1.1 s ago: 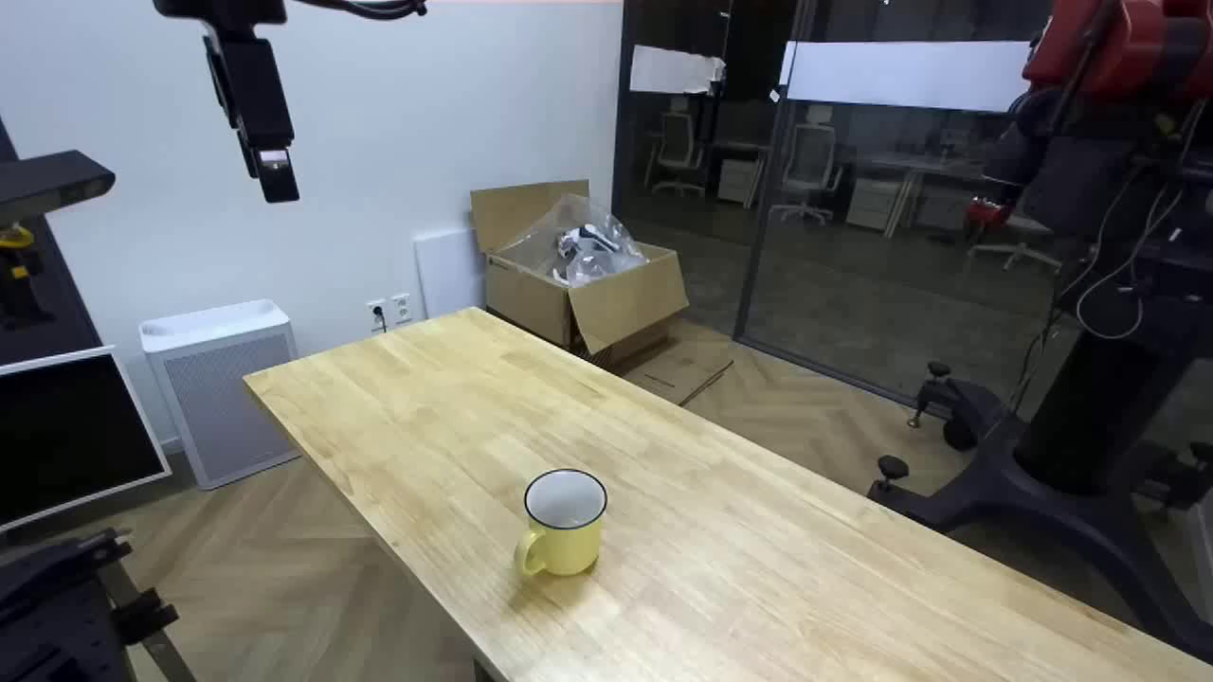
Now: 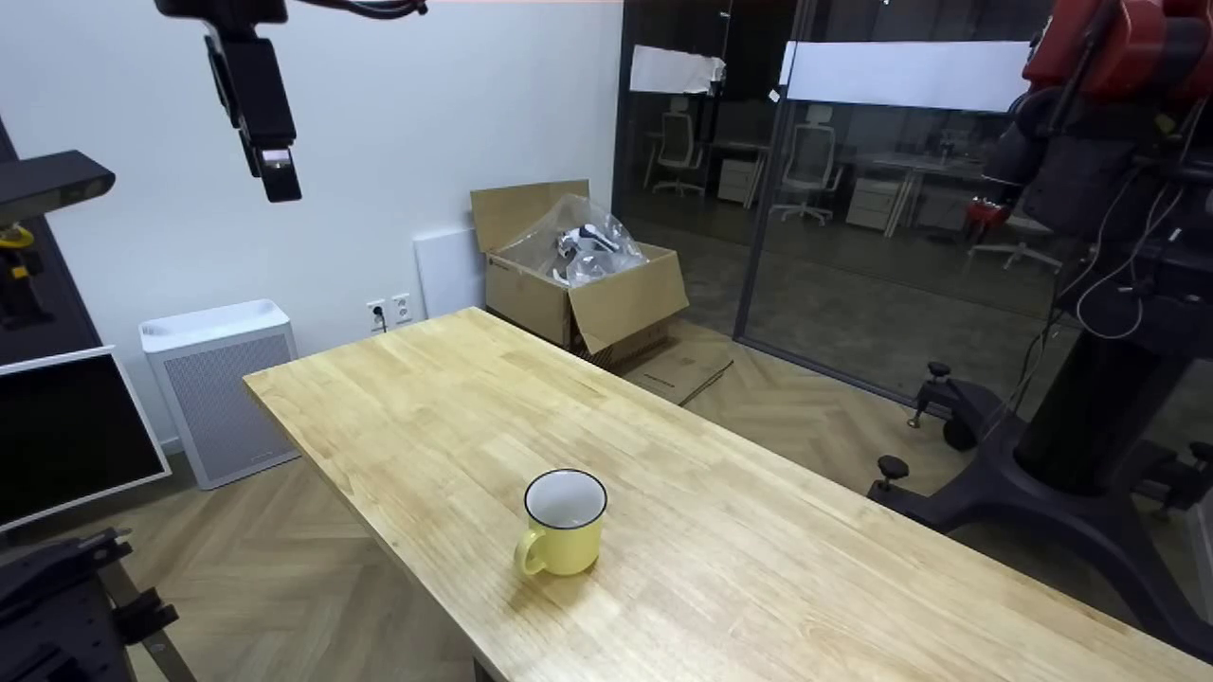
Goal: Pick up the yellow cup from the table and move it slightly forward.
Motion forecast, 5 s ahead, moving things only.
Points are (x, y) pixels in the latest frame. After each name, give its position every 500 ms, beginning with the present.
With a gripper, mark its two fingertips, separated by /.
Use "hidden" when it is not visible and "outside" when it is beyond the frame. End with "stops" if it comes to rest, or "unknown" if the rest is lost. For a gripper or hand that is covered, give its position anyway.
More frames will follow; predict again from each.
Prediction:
black robot gripper: (258, 176)/(284, 199) (346, 241)/(385, 269) (435, 306)/(486, 339) (469, 348)/(525, 384) (478, 367)/(533, 404) (500, 395)/(554, 432) (516, 437)/(566, 477) (516, 464)/(564, 504) (529, 489)/(555, 511) (535, 490)/(548, 504) (545, 489)/(550, 498)

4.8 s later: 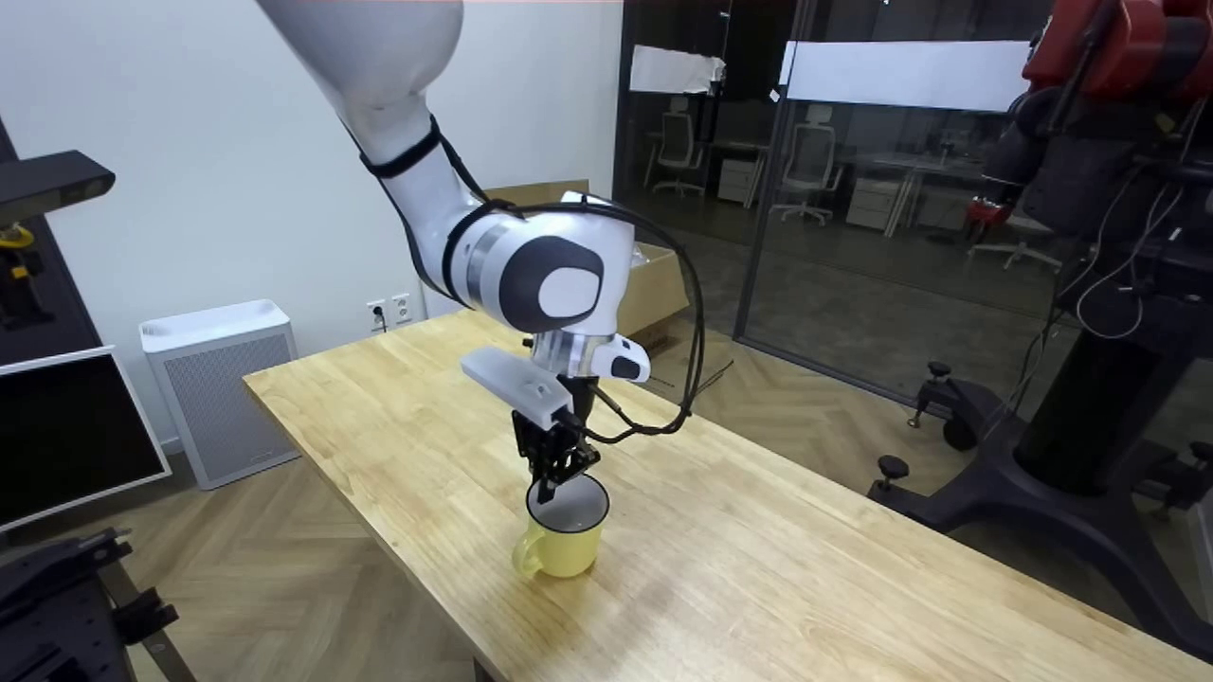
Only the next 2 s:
yellow enamel cup: (563, 525) (578, 519) (593, 512) (609, 502) (625, 491)
black robot gripper: (538, 491)/(544, 500) (554, 485)/(560, 495) (570, 480)/(576, 489) (588, 468)/(598, 481) (606, 455)/(622, 472)

